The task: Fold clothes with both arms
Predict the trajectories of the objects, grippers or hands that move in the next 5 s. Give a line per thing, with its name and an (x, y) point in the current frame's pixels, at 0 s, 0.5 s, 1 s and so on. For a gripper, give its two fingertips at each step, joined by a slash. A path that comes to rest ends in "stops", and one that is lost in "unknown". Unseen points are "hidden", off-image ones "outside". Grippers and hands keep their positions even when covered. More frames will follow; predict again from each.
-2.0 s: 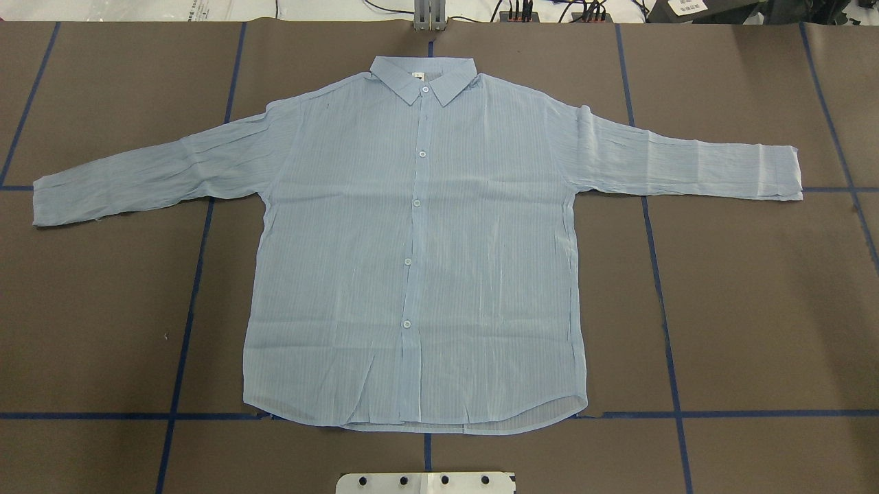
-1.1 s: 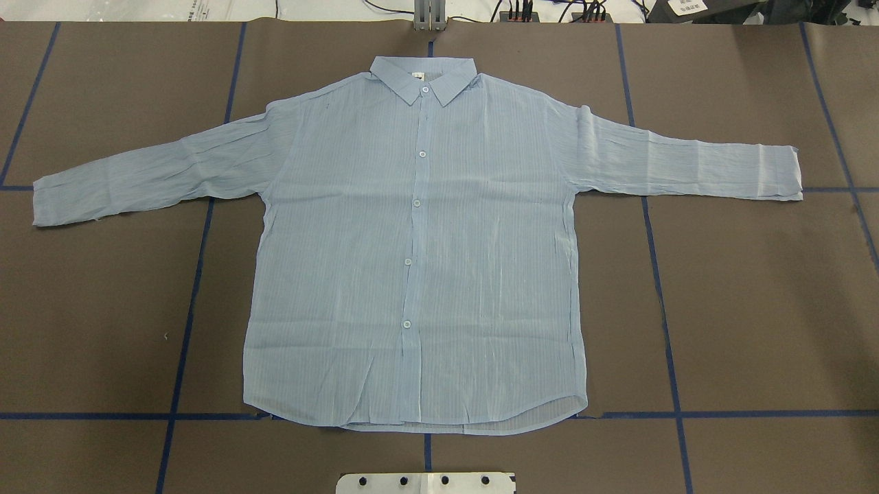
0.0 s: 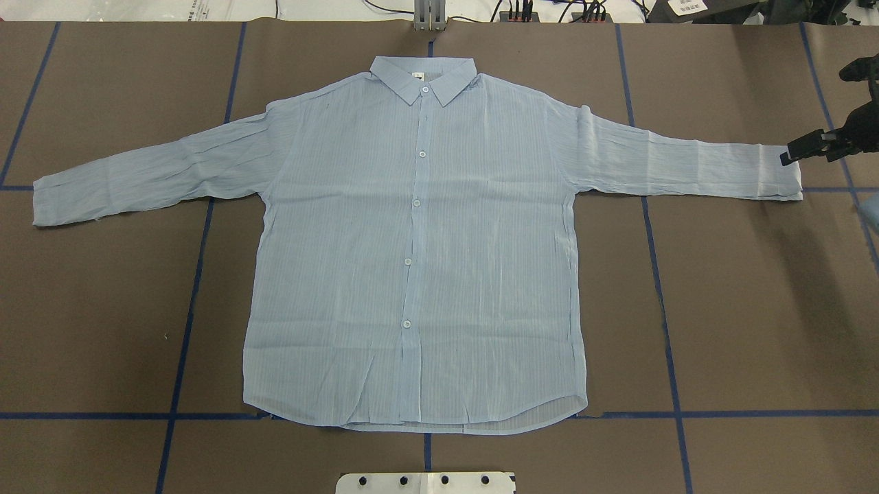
light blue button-up shirt: (418, 237) (418, 237) (418, 237) (418, 237) (417, 237) (416, 237) (410, 239) (403, 240) (396, 241) stops
robot's right gripper: (785, 161)/(827, 157) (766, 173)/(809, 169) (772, 179)/(812, 176) (776, 185)/(813, 182) (780, 180)/(790, 180) (773, 161)/(774, 161) (718, 115)/(719, 115) (575, 98)/(576, 98) (454, 118)/(455, 118) (387, 156)/(388, 155) (362, 181)/(364, 180)

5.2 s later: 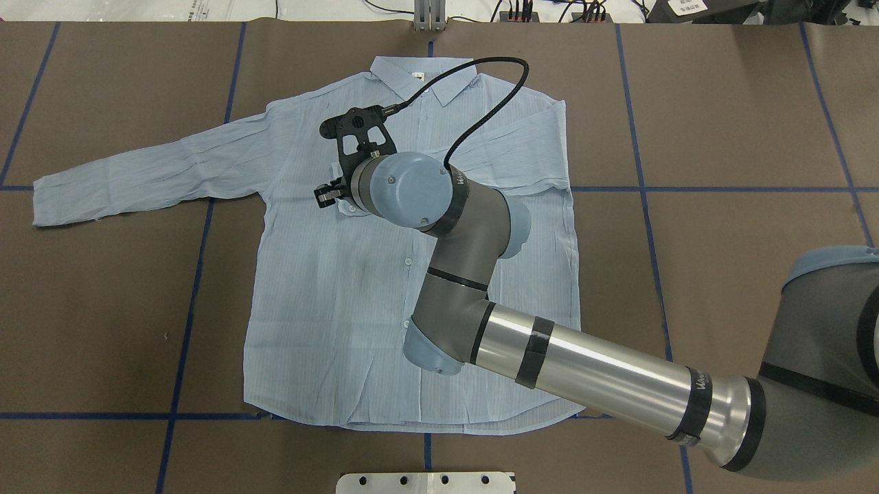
robot's left gripper: outside outside outside outside outside/(14, 202) outside/(42, 212) (16, 222)/(51, 224) (25, 223)/(50, 225) (31, 223)/(47, 224) (32, 223)/(48, 225) (43, 223)/(43, 223)
robot's right gripper: (338, 185)/(357, 179) (318, 191)/(366, 175) (381, 165)/(434, 157) (537, 112)/(590, 104) (664, 100)/(714, 85) (682, 103)/(731, 88) stops

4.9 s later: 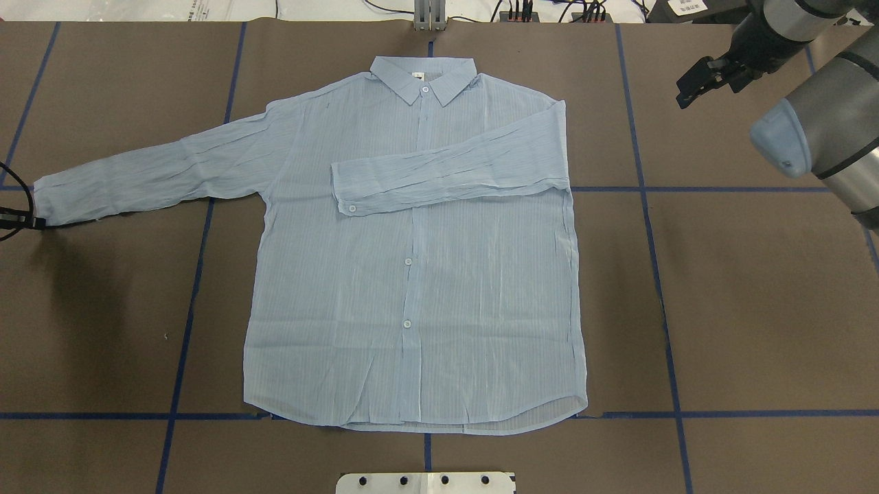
light blue button-up shirt: (390, 243) (397, 244) (404, 246) (410, 248) (416, 250) stops
robot's left gripper: (42, 223)/(43, 223) (66, 210)/(66, 210) (130, 164)/(130, 164) (285, 165)/(286, 165) (383, 170)/(384, 170) (443, 191)/(443, 191) (477, 224)/(477, 224) (490, 246)/(511, 238) (464, 258)/(510, 243) (417, 259)/(466, 250) (326, 250)/(377, 252)
robot's right gripper: (681, 104)/(730, 89) (681, 103)/(730, 88) (681, 104)/(730, 89) (684, 106)/(733, 91) (686, 108)/(735, 93) (687, 110)/(736, 95) (687, 111)/(736, 96) (687, 111)/(736, 97) (687, 112)/(736, 98) (682, 122)/(733, 111) (664, 174)/(718, 167)

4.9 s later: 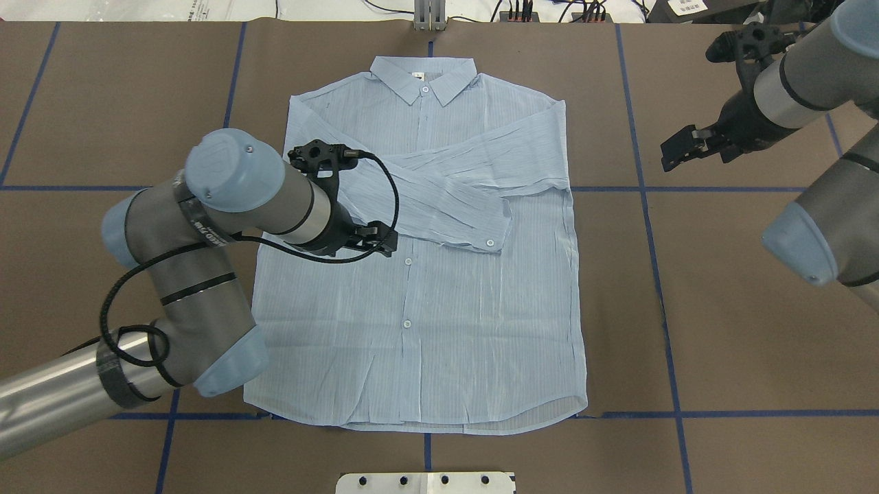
robot's left gripper: (334, 250)/(385, 251) (284, 256)/(335, 261) (231, 277)/(282, 283) (186, 294)/(236, 305) (142, 314)/(190, 324) (154, 327)/(203, 330) (211, 373)/(263, 370) (233, 386)/(281, 380) (241, 386)/(277, 382) (248, 387)/(277, 383) (263, 385)/(263, 385)
robot's right gripper: (665, 168)/(719, 160) (649, 217)/(705, 212) (633, 258)/(691, 255) (617, 291)/(675, 290) (600, 323)/(659, 323) (596, 331)/(655, 331) stops

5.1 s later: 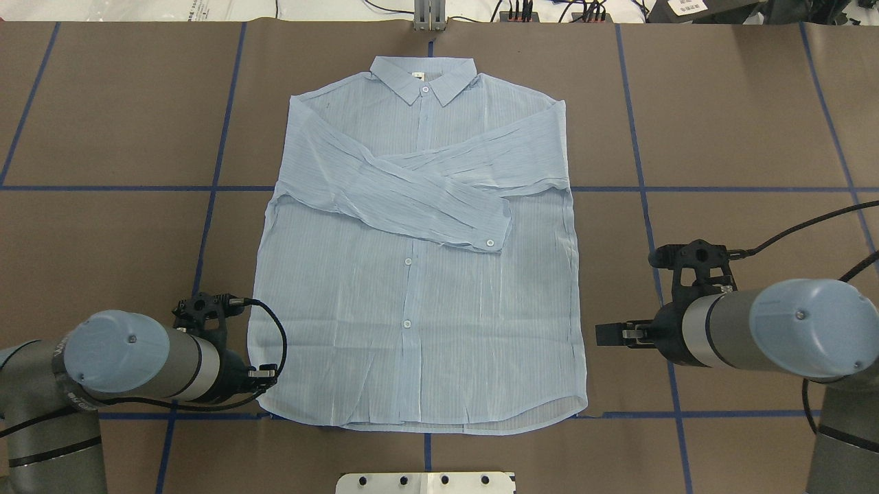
light blue button-up shirt: (420, 254) (420, 254) (420, 254) (420, 254) (420, 254) (420, 254) (421, 260) (423, 276) (425, 293) (426, 330) (424, 295)
robot's left gripper: (263, 385)/(263, 385) (267, 383)/(267, 383) (270, 379)/(271, 379) (272, 375)/(272, 375) (271, 375)/(271, 375) (270, 375)/(271, 375) (270, 375)/(270, 375) (270, 376)/(271, 376) (260, 406)/(260, 406) (231, 457)/(231, 457) (238, 371)/(239, 371)
robot's right gripper: (602, 335)/(659, 335) (621, 356)/(674, 358) (596, 376)/(644, 377) (577, 383)/(615, 382) (571, 393)/(595, 392) (572, 399)/(590, 397) (578, 400)/(588, 399) (580, 402)/(580, 402) (602, 431)/(602, 431) (641, 474)/(641, 474) (615, 369)/(615, 369)

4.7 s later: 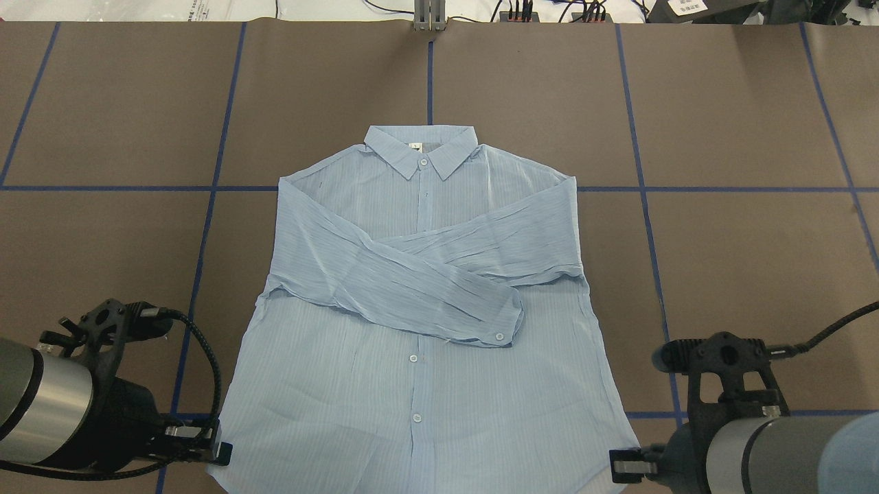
light blue button-up shirt: (426, 336) (423, 274) (425, 256) (426, 244) stops
robot's left gripper: (229, 449)/(229, 449) (242, 322)/(242, 322) (252, 229)/(252, 229) (278, 189)/(279, 189) (286, 181)/(286, 181) (287, 184)/(287, 184) (272, 189)/(300, 185) (236, 220)/(282, 218) (241, 276)/(287, 276) (249, 295)/(295, 295) (252, 301)/(296, 301)
robot's right gripper: (636, 456)/(636, 456) (611, 316)/(611, 316) (601, 212)/(601, 212) (592, 185)/(592, 185) (586, 168)/(586, 168) (580, 169)/(580, 169) (569, 165)/(597, 167) (566, 162)/(617, 163) stops

